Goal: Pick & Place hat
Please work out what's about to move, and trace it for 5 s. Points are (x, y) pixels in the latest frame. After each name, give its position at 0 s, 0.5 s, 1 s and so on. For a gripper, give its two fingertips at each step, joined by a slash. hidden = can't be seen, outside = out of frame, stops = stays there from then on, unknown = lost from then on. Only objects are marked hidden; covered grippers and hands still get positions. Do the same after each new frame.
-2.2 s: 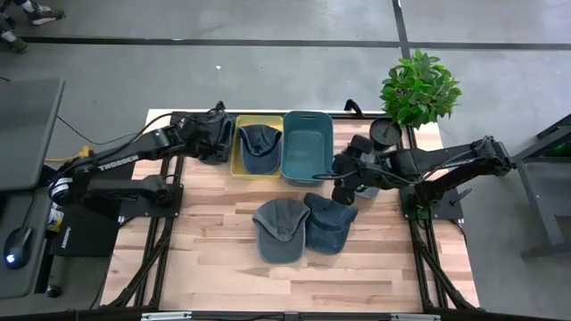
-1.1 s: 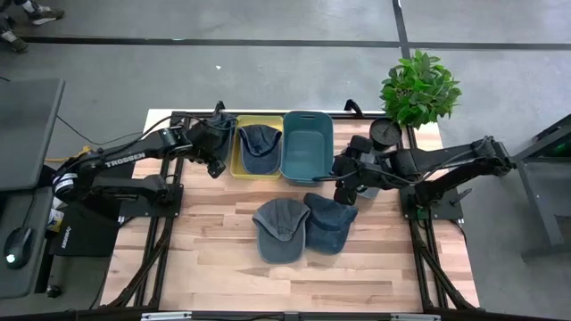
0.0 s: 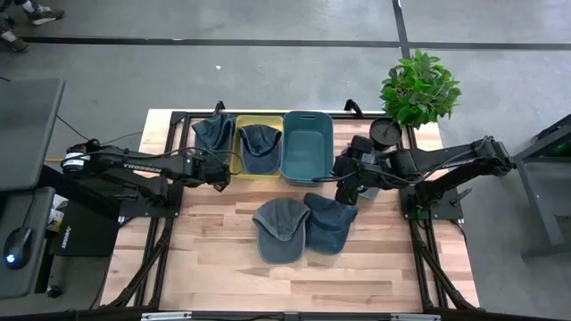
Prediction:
faded teal-blue cap: (214, 138) (214, 138) (214, 138) (214, 138) (215, 138) (217, 137) (215, 139) (212, 132) (218, 124) (226, 118) (234, 119)
robot's left gripper: (206, 161)/(217, 169) (193, 157)/(207, 158) (192, 152)/(204, 149) (191, 150)/(203, 147) (196, 150)/(208, 148) (202, 151)/(203, 151) (198, 149)/(198, 149) (192, 140)/(192, 140) (198, 130)/(198, 130) (207, 127)/(207, 127) (214, 124)/(214, 124)
robot's right gripper: (331, 174)/(335, 159) (330, 174)/(335, 159) (329, 176)/(333, 161) (329, 176)/(333, 161) (329, 176)/(333, 161) (329, 176)/(333, 161) (329, 176)/(333, 162) (329, 176)/(333, 161) (324, 175)/(326, 160) (317, 171)/(317, 155) (299, 170)/(297, 156)

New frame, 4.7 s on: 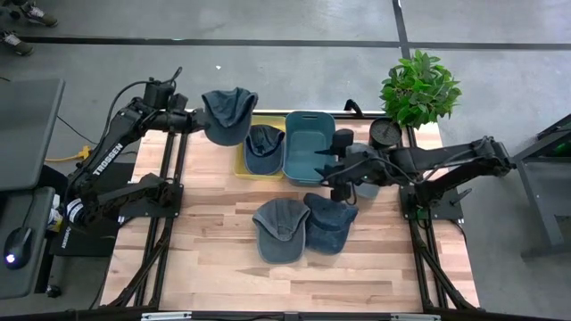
faded teal-blue cap: (229, 116) (238, 120) (245, 124) (250, 126) (255, 128) (255, 130) (254, 133) (255, 134) (257, 136) (260, 133) (260, 123)
robot's left gripper: (209, 125)/(209, 125) (217, 128)/(217, 128) (224, 134)/(224, 134) (231, 134)/(231, 134) (232, 134)/(232, 134) (232, 135)/(232, 135) (234, 133)/(235, 133) (234, 134)/(235, 134) (238, 139)/(238, 139) (238, 138)/(238, 138) (239, 123)/(239, 123)
robot's right gripper: (315, 169)/(315, 153) (287, 167)/(284, 154) (271, 155)/(268, 146) (270, 152)/(267, 142) (267, 153)/(266, 143) (268, 147)/(268, 145) (269, 149)/(269, 148) (270, 152)/(270, 152) (271, 157)/(271, 157) (274, 149)/(273, 143) (279, 143)/(281, 132)

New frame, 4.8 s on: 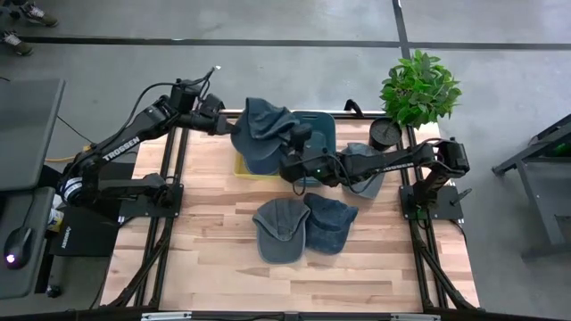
faded teal-blue cap: (262, 128) (257, 115) (254, 119) (256, 128) (260, 132) (262, 141) (263, 146) stops
robot's left gripper: (240, 128)/(240, 128) (235, 116)/(235, 116) (231, 123)/(231, 123) (236, 135)/(236, 135) (243, 141)/(243, 141) (246, 149)/(246, 149) (243, 154)/(243, 154) (245, 154)/(249, 155) (245, 150)/(256, 154) (244, 152)/(258, 157) (241, 148)/(254, 154)
robot's right gripper: (278, 144)/(279, 135) (283, 141)/(288, 130) (307, 140)/(319, 132) (325, 138)/(338, 129) (354, 124)/(370, 115) (381, 118)/(397, 108) stops

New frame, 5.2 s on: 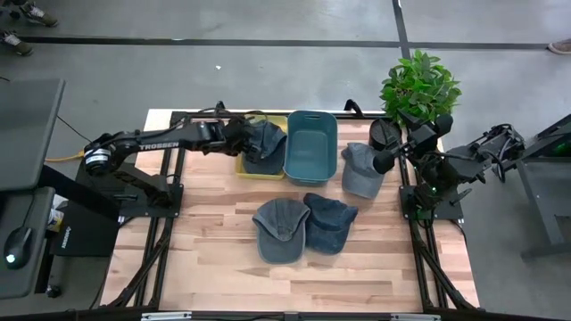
robot's left gripper: (241, 143)/(255, 150) (239, 140)/(253, 148) (240, 144)/(252, 152) (231, 140)/(242, 150) (223, 139)/(234, 149) (227, 148)/(237, 156) (235, 164)/(243, 171) (233, 181)/(240, 191) (231, 186)/(238, 198) stops
robot's right gripper: (380, 121)/(395, 111) (379, 126)/(394, 115) (371, 153)/(384, 139) (355, 182)/(367, 168) (339, 209)/(351, 194) (336, 258)/(341, 241) (334, 285)/(333, 271) (325, 265)/(324, 254) (322, 255)/(322, 244) (321, 256)/(320, 246) (321, 250)/(320, 240)

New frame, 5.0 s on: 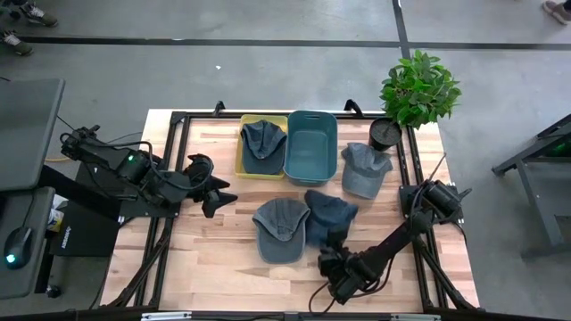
dark blue denim cap: (329, 219) (330, 216) (331, 210) (343, 231) (336, 242) (329, 213) (316, 155) (293, 104) (275, 58) (271, 42) (276, 47)
robot's left gripper: (230, 185)/(238, 197) (230, 184)/(238, 196) (230, 184)/(238, 196) (231, 183)/(238, 195) (231, 181)/(238, 195) (238, 182)/(245, 201) (246, 163)/(259, 176) (251, 153)/(267, 159) (284, 140)/(295, 149) (290, 113)/(291, 119) (296, 95)/(294, 104)
robot's right gripper: (321, 250)/(320, 240) (320, 245)/(320, 235) (326, 238)/(326, 237) (342, 244)/(342, 244) (343, 245)/(343, 245) (358, 191)/(358, 191) (351, 139)/(351, 139) (348, 95)/(348, 95) (327, 60)/(327, 60) (338, 36)/(338, 35) (332, 53)/(333, 53)

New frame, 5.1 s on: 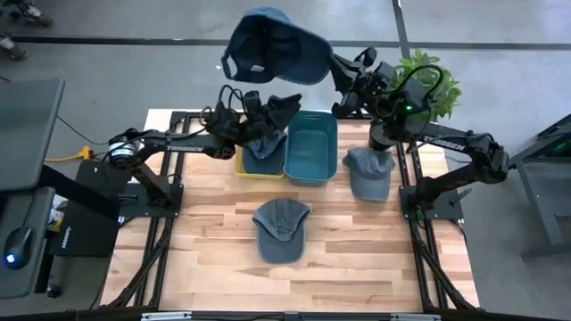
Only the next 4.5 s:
dark blue denim cap: (277, 48) (271, 64) (271, 68) (275, 71) (288, 86) (291, 93) (275, 94) (264, 105) (264, 112) (268, 119)
robot's left gripper: (300, 94)/(299, 103) (303, 81)/(304, 90) (298, 76)/(300, 80) (300, 79)/(300, 79) (308, 91)/(308, 91) (288, 111)/(288, 111) (259, 104)/(259, 104) (244, 121)/(245, 121) (247, 126)/(248, 127) (253, 140)/(253, 140)
robot's right gripper: (330, 56)/(330, 56) (320, 65)/(320, 65) (319, 68)/(320, 68) (318, 71)/(319, 68) (338, 77)/(342, 68) (355, 96)/(357, 86) (343, 115)/(344, 105) (342, 124)/(342, 115) (342, 131)/(342, 121) (344, 141)/(344, 132)

